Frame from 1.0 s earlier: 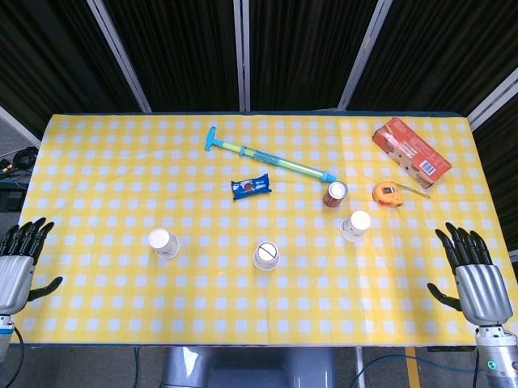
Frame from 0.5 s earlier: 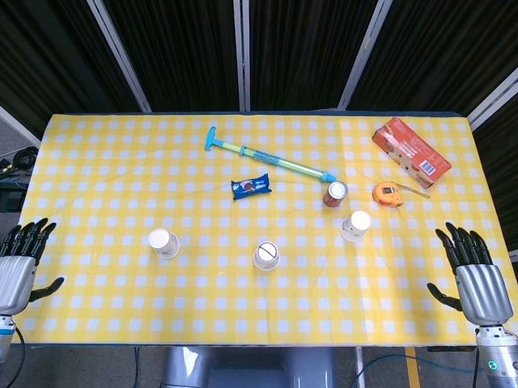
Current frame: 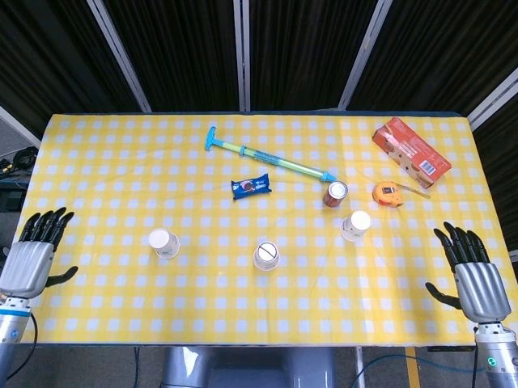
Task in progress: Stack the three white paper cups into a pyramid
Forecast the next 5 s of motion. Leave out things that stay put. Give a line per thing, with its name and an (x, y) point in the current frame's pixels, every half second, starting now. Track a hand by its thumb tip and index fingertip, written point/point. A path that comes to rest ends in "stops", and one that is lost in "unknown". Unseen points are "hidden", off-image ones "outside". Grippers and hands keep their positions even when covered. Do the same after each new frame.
white paper cup: (163, 243) (163, 243) (163, 243) (174, 241) (207, 243) (241, 253) (248, 255) stops
left robot hand: (77, 268)/(73, 213) (129, 251)/(137, 212) (152, 253)/(162, 224) (164, 248)/(173, 224) (198, 250)/(209, 227) (233, 257)/(245, 237) (232, 259)/(249, 226) (183, 250)/(196, 202) (112, 257)/(113, 204) stops
right robot hand: (427, 284)/(435, 230) (432, 280)/(443, 226) (435, 278)/(451, 223) (438, 277)/(454, 222) (443, 275)/(461, 220) (450, 271)/(470, 218) (451, 271)/(472, 218) (440, 267)/(454, 217) (396, 247)/(396, 200) (365, 235)/(361, 198) (362, 234)/(359, 206)

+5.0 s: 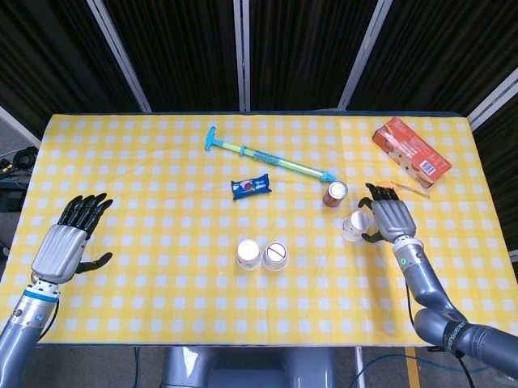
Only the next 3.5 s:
white paper cup: (355, 226) (353, 227) (341, 217) (299, 237) (272, 248) (265, 248) stops
right robot hand: (362, 234)/(359, 206) (359, 234)/(357, 211) (349, 228)/(346, 201) (309, 249)/(302, 223) (282, 260)/(272, 234) (274, 258)/(264, 233) (273, 258)/(261, 229) (273, 260)/(257, 225)

